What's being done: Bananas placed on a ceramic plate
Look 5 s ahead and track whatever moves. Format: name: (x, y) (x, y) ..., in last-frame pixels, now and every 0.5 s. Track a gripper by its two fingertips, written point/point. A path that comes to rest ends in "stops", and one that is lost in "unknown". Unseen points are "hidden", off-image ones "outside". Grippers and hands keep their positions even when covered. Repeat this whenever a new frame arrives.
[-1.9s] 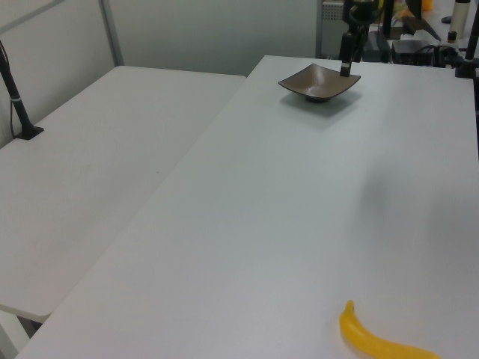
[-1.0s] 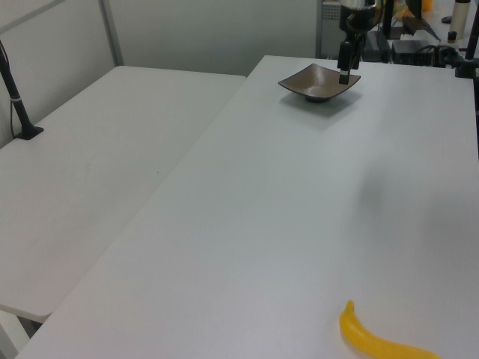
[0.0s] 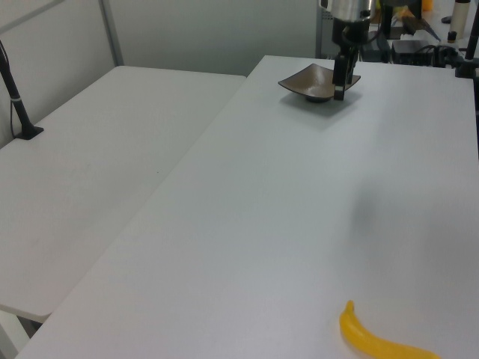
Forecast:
yellow banana: (380, 343) (380, 343) (380, 343) (380, 343) (380, 343) (378, 342) (374, 339) (368, 320) (362, 265) (345, 189) (336, 147)
gripper: (346, 84)/(338, 99) (343, 125)/(336, 141) (365, 205)/(355, 227) (379, 270)/(366, 297) (388, 311)/(376, 343) (375, 337)/outside (367, 343)/(363, 354) (359, 325)/(357, 337) (355, 270)/(357, 281) (339, 194)/(343, 202) (330, 153)/(333, 160)

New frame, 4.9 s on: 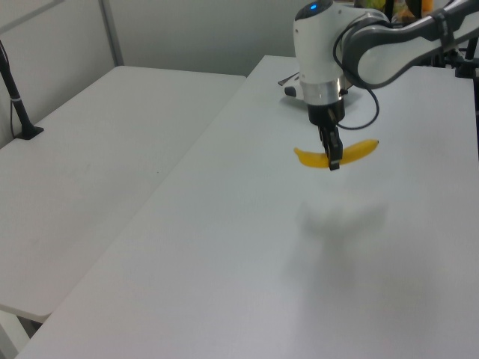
yellow banana: (336, 156) (335, 114) (337, 78) (342, 59) (333, 65) (312, 78) (309, 84) stops
gripper: (332, 162)/(335, 170) (330, 119)/(332, 125) (329, 79)/(329, 85) (336, 57)/(333, 61) (331, 62)/(326, 66) (333, 53)/(318, 61) (333, 57)/(318, 63) (357, 56)/(344, 65) (347, 64)/(336, 74) (359, 64)/(353, 75) (360, 66)/(355, 79)

